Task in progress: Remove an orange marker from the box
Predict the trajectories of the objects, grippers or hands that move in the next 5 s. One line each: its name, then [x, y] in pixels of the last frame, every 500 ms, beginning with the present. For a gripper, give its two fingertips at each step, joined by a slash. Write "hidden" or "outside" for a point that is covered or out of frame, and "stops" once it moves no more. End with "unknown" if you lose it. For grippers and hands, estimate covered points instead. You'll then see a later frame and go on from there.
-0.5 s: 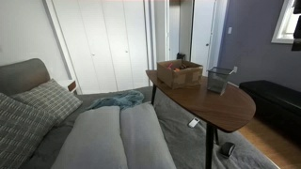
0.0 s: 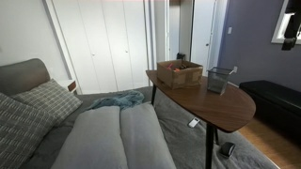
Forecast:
orange-capped gray marker: [183, 73] [183, 73] [183, 73] [183, 73] [183, 73] [183, 73] [184, 73] [184, 73] [185, 69] [184, 52] [185, 53]
gripper: [290, 48]/[286, 51] [232, 46]/[232, 49] [204, 51]/[203, 54] [191, 58]/[189, 61] [189, 58]/[186, 61] [182, 63]/[179, 68] [180, 68]/[178, 71] [178, 71]/[177, 72] [177, 66]/[177, 66] [174, 47]/[174, 48] [175, 50]/[174, 50]

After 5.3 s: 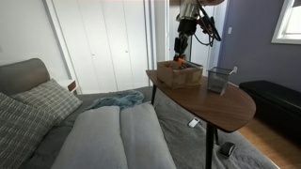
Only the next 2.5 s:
orange-capped gray marker: [190, 64] [195, 77] [200, 89] [202, 95] stops
gripper: [177, 62]/[176, 62] [184, 77]/[183, 77] [187, 85]/[186, 86] [192, 86]/[189, 87] [200, 66]/[193, 69] [206, 45]/[203, 47]

